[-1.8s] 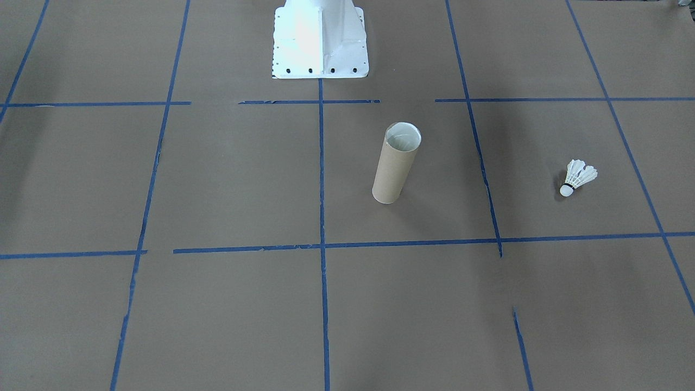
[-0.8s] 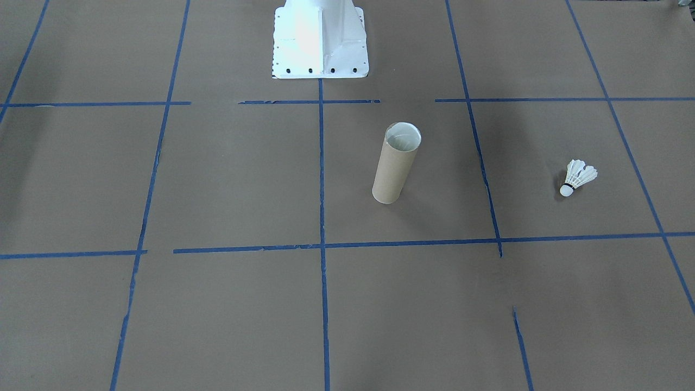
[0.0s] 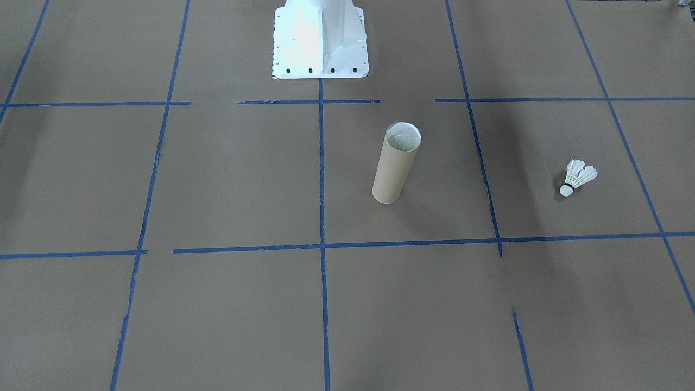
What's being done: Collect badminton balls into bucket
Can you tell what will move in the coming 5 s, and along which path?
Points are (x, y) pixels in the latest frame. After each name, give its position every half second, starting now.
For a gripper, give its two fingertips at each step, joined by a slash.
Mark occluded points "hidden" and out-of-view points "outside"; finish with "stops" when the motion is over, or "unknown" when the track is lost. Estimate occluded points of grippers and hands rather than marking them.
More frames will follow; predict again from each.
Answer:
white feather shuttlecock: (578, 177) (578, 177) (578, 177) (578, 177) (578, 177) (578, 177) (578, 177) (578, 177) (575, 175) (569, 169) (562, 164)
black two-finger gripper: outside outside outside (634, 148)/(647, 150) (628, 147)/(637, 151) (615, 151)/(620, 156) (592, 161)/(598, 165) (580, 169)/(584, 173) (571, 172)/(574, 175) (564, 168)/(567, 171) (557, 164)/(560, 167)

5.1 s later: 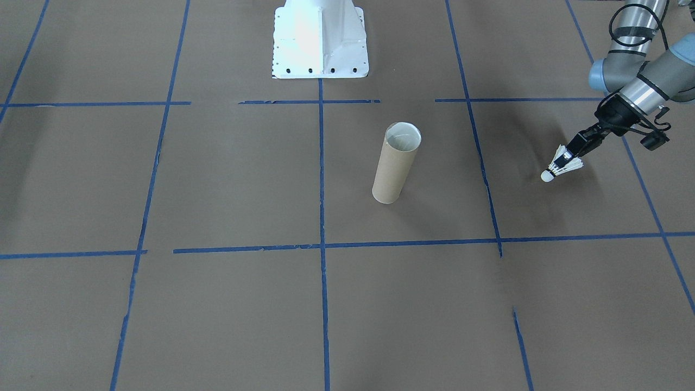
white feather shuttlecock: (561, 163) (560, 154) (554, 136) (545, 120) (533, 123) (516, 121) (495, 116) (474, 111) (447, 111) (424, 113) (414, 117)
black two-finger gripper: (556, 163)/(559, 166) (555, 153)/(558, 157) (547, 133)/(550, 136) (537, 115)/(540, 119) (522, 117)/(526, 120) (503, 117)/(507, 118) (480, 113)/(484, 114) (457, 110)/(462, 110) (430, 112)/(434, 112) (407, 115)/(412, 114) (399, 120)/(404, 118)

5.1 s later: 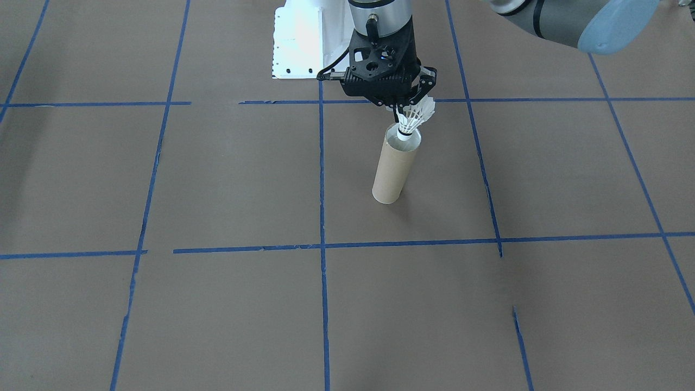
white feather shuttlecock: (413, 117) (409, 125) (406, 132) (403, 138) stops
black two-finger gripper: (397, 121)/(403, 118) (394, 116)/(417, 116) (390, 111)/(431, 114) (396, 113)/(453, 119) (450, 145)/(510, 157) (528, 179)/(588, 196) outside outside outside outside outside

